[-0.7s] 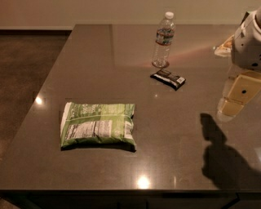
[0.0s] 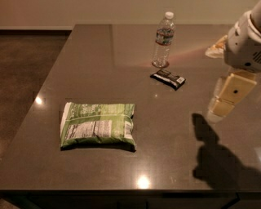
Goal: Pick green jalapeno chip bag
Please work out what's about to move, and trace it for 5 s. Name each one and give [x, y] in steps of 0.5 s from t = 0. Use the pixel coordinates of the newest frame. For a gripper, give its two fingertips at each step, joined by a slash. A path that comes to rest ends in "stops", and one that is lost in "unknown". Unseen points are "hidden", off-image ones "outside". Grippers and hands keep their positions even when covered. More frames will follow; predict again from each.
green jalapeno chip bag: [98, 125] [98, 125] [98, 125] [98, 125] [98, 125] [98, 125] [98, 125] [97, 125] [97, 124] [102, 117] [109, 109]
robot gripper: [213, 119]/[207, 53] [191, 119]/[184, 54] [169, 120]/[161, 54] [144, 131]/[138, 67] [127, 147]/[123, 84] [120, 157]/[117, 94] [113, 162]/[111, 100] [111, 149]/[110, 111] [109, 136]/[109, 122] [115, 120]/[115, 110] [122, 108]/[121, 98]

